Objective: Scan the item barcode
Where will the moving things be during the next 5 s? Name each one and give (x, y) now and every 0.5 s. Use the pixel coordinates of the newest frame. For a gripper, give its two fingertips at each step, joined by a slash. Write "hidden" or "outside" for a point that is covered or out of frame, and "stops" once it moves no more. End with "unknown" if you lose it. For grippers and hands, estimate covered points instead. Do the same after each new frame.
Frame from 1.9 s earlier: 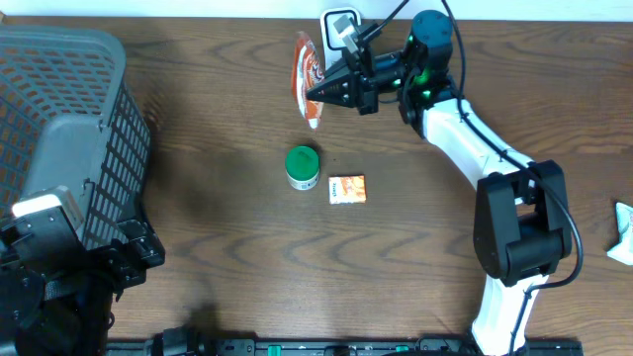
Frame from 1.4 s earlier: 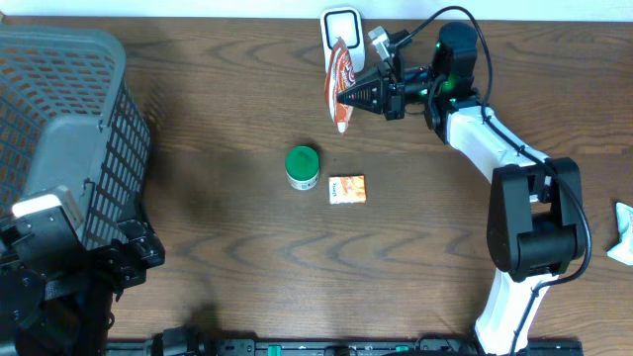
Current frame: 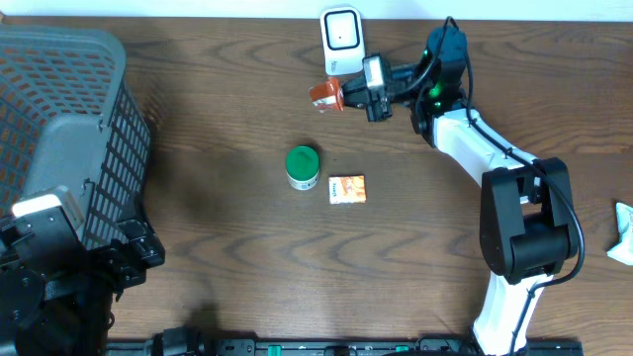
red-orange wrapped snack bar: (326, 94) (351, 92) (376, 76) (378, 60) (367, 53) (357, 45) (353, 49) (364, 63) (429, 64) (487, 59) hidden
robot's right gripper: (323, 100)/(323, 100) (357, 105)/(357, 105) (381, 91)/(381, 91) (363, 50)/(363, 50) (359, 52)/(359, 52) (357, 49)/(357, 49) (354, 52)/(354, 52) (362, 75)/(362, 75) (410, 69)/(410, 69) (569, 101)/(569, 101) (622, 183)/(629, 187)

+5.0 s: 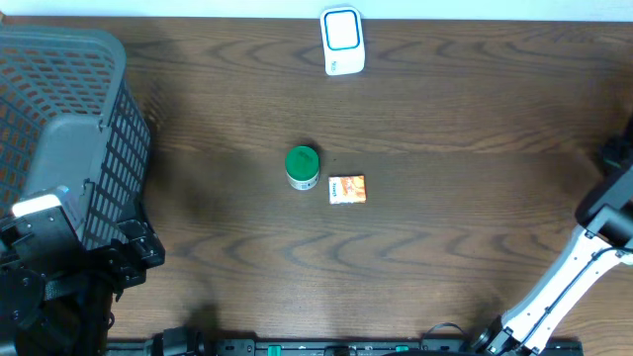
small orange and white pack: (347, 189) (347, 189) (347, 189) (347, 189) (347, 189) (348, 191) (354, 197) (357, 200) (349, 200) (349, 198) (352, 193)
robot's right gripper: (622, 183)/(629, 187) (582, 109)/(624, 138) (380, 117)/(425, 123) (317, 173)/(362, 164) (327, 191)/(371, 182) (331, 197)/(361, 190) (346, 201)/(373, 196) (344, 201)/(368, 203) (334, 201)/(356, 204) (336, 200)/(354, 207) (341, 188)/(359, 198)

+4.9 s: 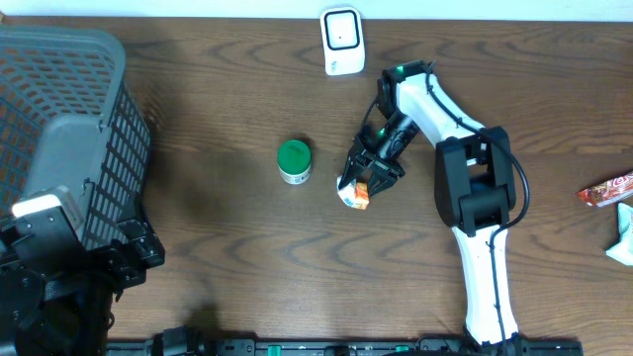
small orange and white pack: (354, 194) (345, 188) (330, 132) (343, 67) hidden hidden hidden hidden hidden hidden hidden
robot's right gripper: (342, 189)/(359, 198) (334, 182)/(349, 194) (322, 120)/(334, 128) (333, 60)/(351, 63) outside (346, 1)/outside (340, 19)/(353, 18) (341, 28)/(355, 26) (453, 13)/(472, 10) (605, 111)/(621, 111) (623, 138)/outside

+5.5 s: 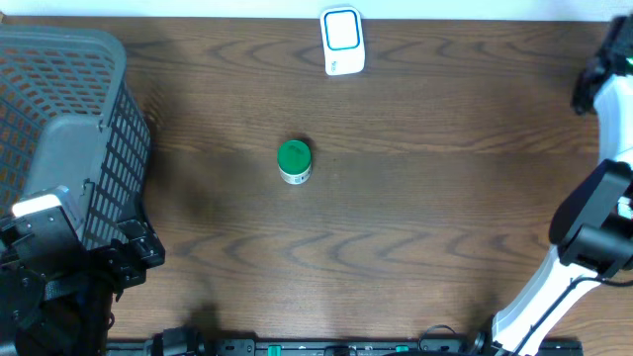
white jar with green lid: (294, 162) (294, 162) (294, 162) (294, 162) (294, 162) (294, 162) (294, 162) (299, 162) (302, 164) (320, 173) (337, 182)
robot's right gripper: (602, 95)/outside outside (328, 24)/outside (251, 165)/(281, 132) (256, 136)/(300, 120) (266, 146)/(310, 141) (273, 168)/(313, 164) (281, 167)/(314, 164) (285, 177)/(318, 172) (295, 174)/(324, 171) (322, 189)/(351, 190)

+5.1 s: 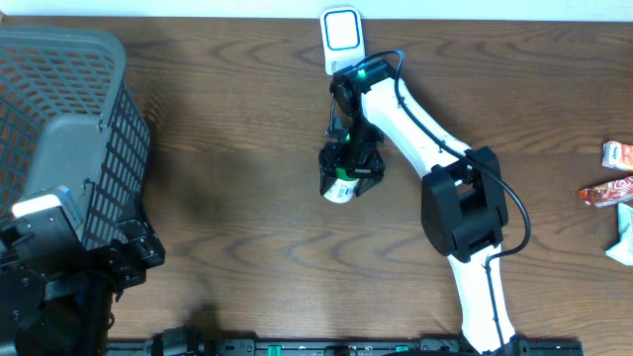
white jar with green lid: (342, 184) (351, 201) (349, 199) (349, 199) (348, 197) (339, 160) hidden hidden hidden hidden (404, 107)
robot's right gripper: (325, 193)/(354, 195) (334, 211)/(362, 212) (333, 210)/(362, 211) (333, 209)/(361, 210) (332, 208)/(360, 209) (320, 168)/(350, 168) (312, 102)/(343, 95) (303, 78)/(334, 71) (309, 43)/(339, 36) (336, 20)/(366, 15) (346, 50)/(378, 45)

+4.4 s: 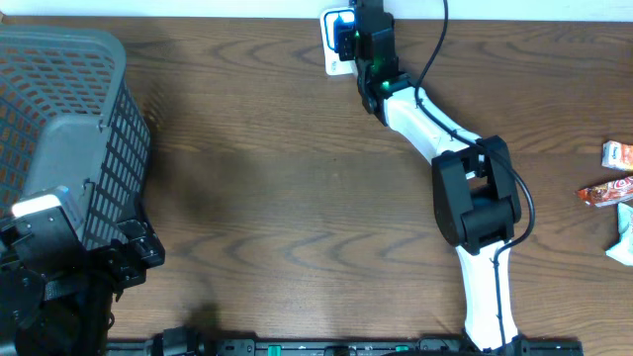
robot's right gripper: (340, 17)/(372, 13) (336, 34)/(366, 29) (381, 63)/(417, 70) (378, 72)/(421, 80) (386, 95)/(428, 103) (391, 96)/(428, 116) (395, 100)/(437, 112) (393, 115)/(431, 120) (389, 105)/(431, 114) (389, 106)/(431, 117) (400, 104)/(444, 92)

